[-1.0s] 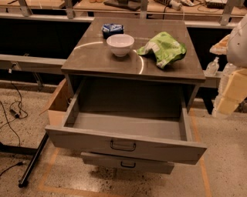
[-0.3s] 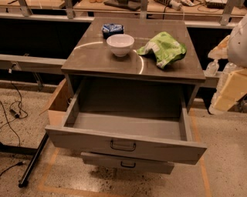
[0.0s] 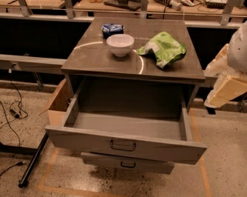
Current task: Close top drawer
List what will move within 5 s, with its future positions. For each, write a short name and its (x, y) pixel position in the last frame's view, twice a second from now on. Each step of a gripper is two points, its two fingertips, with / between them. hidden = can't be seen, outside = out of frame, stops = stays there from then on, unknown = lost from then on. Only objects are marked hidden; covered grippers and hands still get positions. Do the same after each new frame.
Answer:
gray drawer with black handle: (127, 118) (127, 118) (127, 118) (127, 118) (127, 118) (127, 118) (127, 118) (127, 118) (127, 118) (128, 115) (129, 109)
robot gripper with yellow fingers: (206, 72)/(206, 104) (200, 97)/(199, 108) (190, 117)/(189, 122) (180, 129)/(179, 133) (179, 129)/(178, 133) (180, 142)/(178, 146) (174, 151)/(172, 155) (164, 157)/(163, 161) (156, 152)/(154, 156) (151, 146)/(149, 150) (147, 137)/(146, 141)

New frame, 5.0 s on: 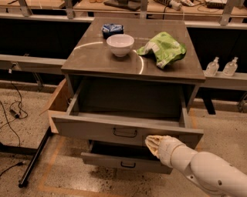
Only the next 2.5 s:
gray drawer with black handle: (129, 109) (130, 102) (130, 97) (131, 93) (132, 89) (132, 87)
robot gripper with yellow fingers: (147, 137)/(146, 141) (147, 128)/(145, 132) (147, 122)/(145, 126) (147, 117)/(145, 121) (145, 113)/(144, 117) (144, 111)/(143, 115)

